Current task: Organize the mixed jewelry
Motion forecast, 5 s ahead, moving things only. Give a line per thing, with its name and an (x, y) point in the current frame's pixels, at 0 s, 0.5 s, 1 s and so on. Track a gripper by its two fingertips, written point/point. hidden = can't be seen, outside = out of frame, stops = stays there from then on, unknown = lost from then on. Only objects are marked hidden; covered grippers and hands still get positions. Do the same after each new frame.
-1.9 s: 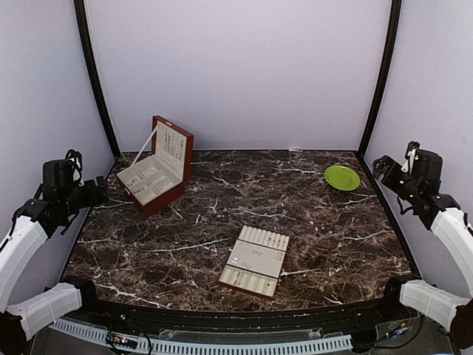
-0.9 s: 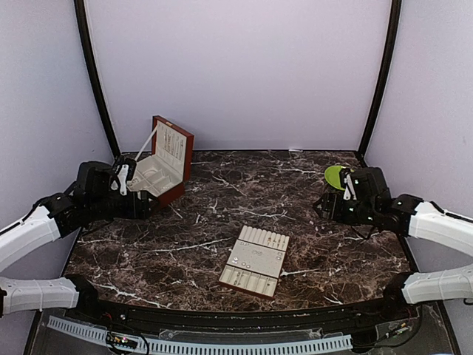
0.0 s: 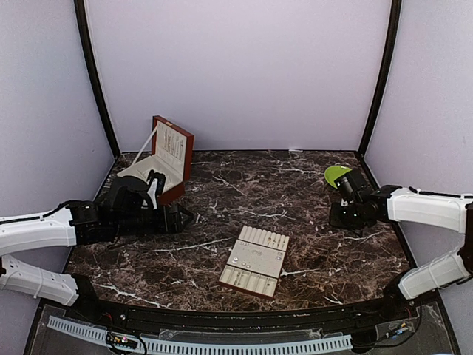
small silver earring: (330, 231) (330, 231) hidden hidden hidden hidden (283, 209) (271, 209) (265, 213) (263, 218) (263, 219)
robot's left gripper: (172, 218)/(192, 215) (168, 216)/(188, 211) (167, 216)/(187, 211) (166, 217)/(186, 212) (166, 217)/(186, 212) (180, 205)/(197, 205) (229, 210)/(244, 232) (253, 207)/(258, 227) (261, 219)/(261, 232) (263, 221)/(261, 231) (263, 221)/(262, 228)
robot's right gripper: (332, 220)/(339, 221) (332, 227)/(336, 227) (330, 229)/(333, 229) (330, 230)/(332, 230) (331, 228)/(332, 228) (315, 208)/(315, 208) (284, 210)/(284, 210) (273, 205)/(273, 205) (268, 215)/(268, 215) (267, 218)/(266, 218) (266, 218)/(266, 218)

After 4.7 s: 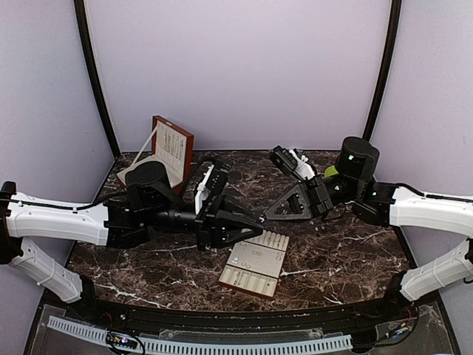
small silver earring: (262, 219) (264, 219) (264, 219) (261, 220) (243, 228) (239, 244) (236, 249) stops
robot's left gripper: (263, 221)/(262, 231) (263, 221)/(263, 225) (264, 222)/(264, 223) (262, 221)/(262, 222) (240, 228)/(241, 229) (237, 246)/(238, 246) (233, 250)/(233, 250) stops
robot's right gripper: (266, 218)/(266, 218) (267, 218)/(267, 219) (267, 218)/(267, 218) (271, 203)/(262, 212) (281, 190)/(285, 200) (288, 201)/(299, 210) (292, 202)/(303, 211) (292, 202)/(303, 211) (290, 204)/(302, 213) stops

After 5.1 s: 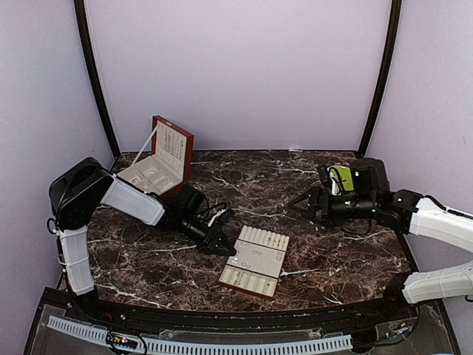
robot's left gripper: (234, 253)/(234, 253) (234, 254)/(234, 253) (234, 254)/(234, 253) (234, 254)/(234, 253) (233, 253)/(236, 251) (230, 250)/(236, 248) (224, 251)/(234, 251) (227, 251)/(235, 251) (228, 250)/(236, 251) (220, 220)/(231, 221) (179, 212)/(190, 211)
robot's right gripper: (289, 206)/(302, 215) (289, 206)/(302, 215) (289, 206)/(302, 215) (289, 206)/(302, 215) (289, 206)/(302, 215) (289, 206)/(302, 215) (289, 206)/(302, 215) (290, 206)/(304, 215) (291, 206)/(305, 215) (300, 201)/(318, 207) (318, 206)/(331, 210)

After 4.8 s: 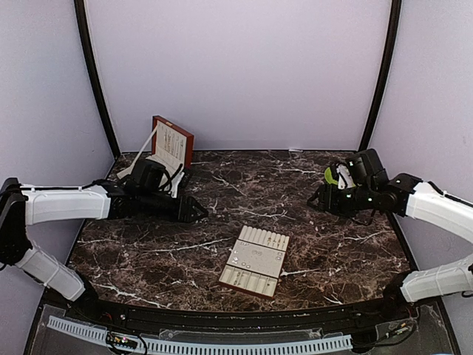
small silver earring: (322, 228) (322, 228) (322, 228) hidden hidden hidden (301, 205) (271, 212) (259, 218) (256, 223) (254, 226)
robot's left gripper: (197, 214)/(207, 214) (171, 219)/(182, 218) (170, 220)/(180, 219) (169, 219)/(179, 217) (168, 219)/(178, 217) (164, 213)/(174, 212) (175, 200)/(181, 204) (217, 198)/(220, 215) (245, 216)/(247, 231) (252, 219)/(253, 229) (254, 223)/(254, 231)
robot's right gripper: (308, 202)/(324, 207) (320, 213)/(332, 216) (321, 223)/(329, 225) (323, 226)/(327, 227) (324, 224)/(324, 224) (323, 214)/(324, 214) (304, 205)/(305, 205) (268, 212)/(268, 212) (262, 219)/(262, 219) (258, 224)/(258, 225) (257, 225)/(257, 226)

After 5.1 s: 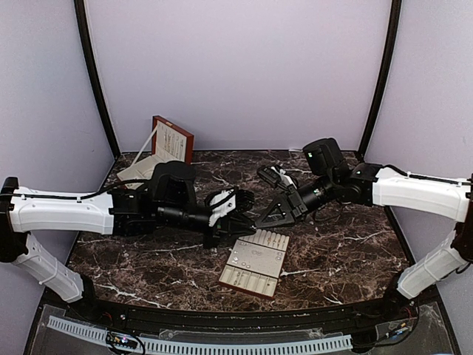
robot's left gripper: (254, 225)/(255, 233) (254, 229)/(254, 233) (254, 233)/(254, 234) (252, 239)/(252, 240) (232, 240)/(235, 244) (214, 230)/(222, 233) (210, 232)/(221, 235) (207, 233)/(218, 235) stops
robot's right gripper: (256, 227)/(257, 227) (256, 228)/(256, 228) (255, 228)/(255, 228) (254, 221)/(257, 224) (273, 228)/(280, 228) (284, 288)/(291, 285) (278, 310)/(285, 307) (273, 312)/(279, 309) (275, 314)/(280, 312) (276, 317)/(280, 315) (279, 314)/(279, 314)

